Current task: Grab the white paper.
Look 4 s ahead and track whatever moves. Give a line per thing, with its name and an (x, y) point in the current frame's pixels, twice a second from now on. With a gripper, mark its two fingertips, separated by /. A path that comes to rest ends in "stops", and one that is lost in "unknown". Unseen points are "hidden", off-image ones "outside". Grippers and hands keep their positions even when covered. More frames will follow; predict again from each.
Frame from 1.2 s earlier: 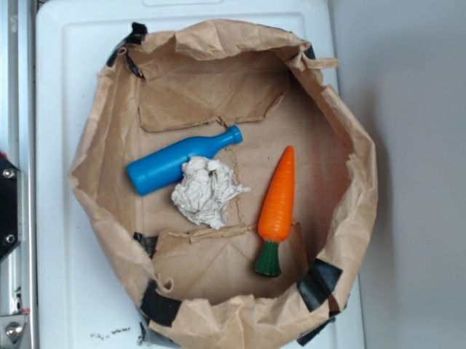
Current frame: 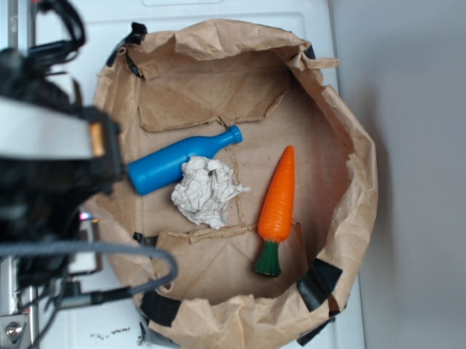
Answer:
black robot gripper: (73, 233)/(76, 156) (102, 212)/(112, 140) (131, 190)/(147, 124) (149, 198)/(170, 135) (167, 205)/(193, 147) (182, 211)/(212, 158) (179, 212)/(216, 165) (177, 212)/(220, 172) (179, 211)/(218, 178)

